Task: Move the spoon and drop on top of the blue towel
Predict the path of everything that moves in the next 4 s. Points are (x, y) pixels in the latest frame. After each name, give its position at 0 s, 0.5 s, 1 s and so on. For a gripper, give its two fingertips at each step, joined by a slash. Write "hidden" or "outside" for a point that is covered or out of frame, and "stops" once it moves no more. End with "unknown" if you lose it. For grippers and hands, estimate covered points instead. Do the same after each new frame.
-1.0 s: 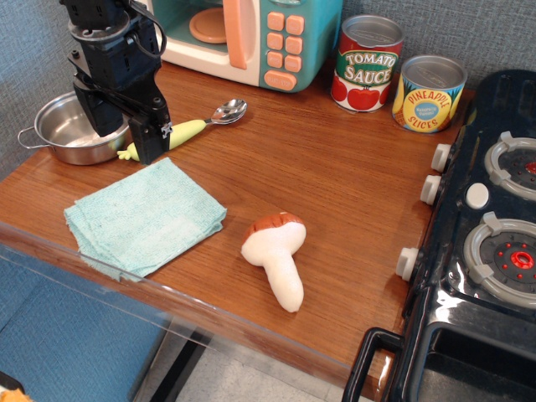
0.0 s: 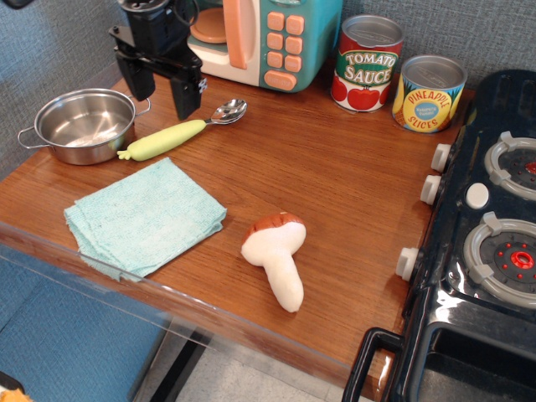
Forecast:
spoon with yellow-green handle: (182, 132) (182, 132) (182, 132) (179, 107) (176, 82) (151, 138) (130, 189) (128, 205) (130, 203)
black robot gripper: (144, 98)/(186, 116) (154, 111)/(195, 127) (162, 133)/(203, 150) (161, 108)/(192, 123) (159, 84)/(182, 95) (132, 138)/(156, 151) (111, 188)/(136, 203) (108, 187)/(135, 206) (101, 169)/(141, 199)

